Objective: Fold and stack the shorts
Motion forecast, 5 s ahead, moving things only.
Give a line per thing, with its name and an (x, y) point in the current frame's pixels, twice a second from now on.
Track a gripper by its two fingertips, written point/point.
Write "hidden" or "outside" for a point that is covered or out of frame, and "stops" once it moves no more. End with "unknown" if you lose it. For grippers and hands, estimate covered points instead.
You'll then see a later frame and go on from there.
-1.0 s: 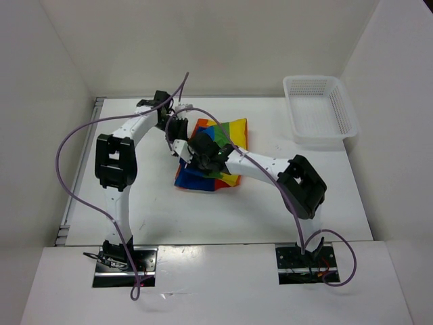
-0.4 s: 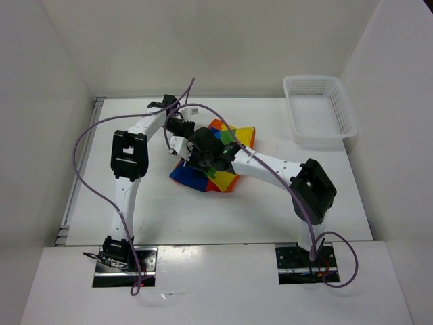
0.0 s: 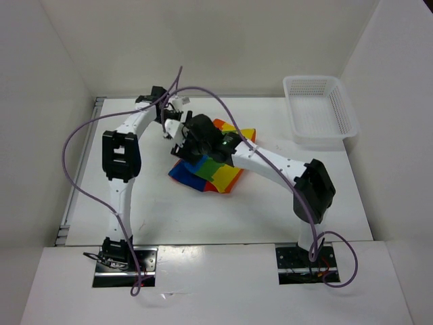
rainbow striped shorts: (214, 157) (214, 158) (211, 157) (211, 157) (211, 156) (212, 156) (210, 156) (205, 149) (203, 146) stops
robot's left gripper: (183, 140)/(196, 140) (184, 141)/(193, 141) (185, 177)/(194, 177) (184, 173)/(195, 173) (185, 128)/(199, 132) (199, 143)/(209, 145) (202, 146)/(202, 146) (187, 141)/(187, 141) (187, 139)/(187, 139) (184, 140)/(185, 140) (182, 138)/(184, 139)
robot's right gripper: (183, 157)/(188, 144) (212, 135)/(213, 134) (207, 138)/(207, 138) (194, 121)/(194, 121) (223, 99)/(228, 98) (228, 174)/(238, 170) (225, 180)/(237, 177) (229, 121)/(230, 121) (216, 118)/(216, 118) (222, 121)/(222, 121) (222, 118)/(222, 118)

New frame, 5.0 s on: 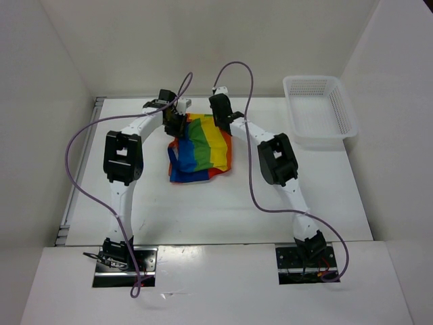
rainbow striped shorts: (201, 148) (201, 148) (200, 149) (199, 149) (198, 144) (198, 144) (198, 143) (204, 142) (211, 144) (216, 145) (216, 145)
robot's left gripper: (182, 138)/(184, 139) (181, 119)/(187, 120) (193, 171)/(194, 171) (188, 175)/(193, 176) (167, 116)/(184, 120) (130, 149)/(148, 148) (131, 161)/(150, 162) (150, 154)/(169, 159) (169, 166)/(186, 173) (151, 167)/(169, 172) (140, 133)/(161, 137)
robot's right gripper: (222, 118)/(222, 118) (215, 127)/(215, 127) (221, 165)/(221, 165) (226, 171)/(226, 171) (250, 114)/(250, 114) (303, 120)/(303, 120) (306, 126)/(306, 126) stops

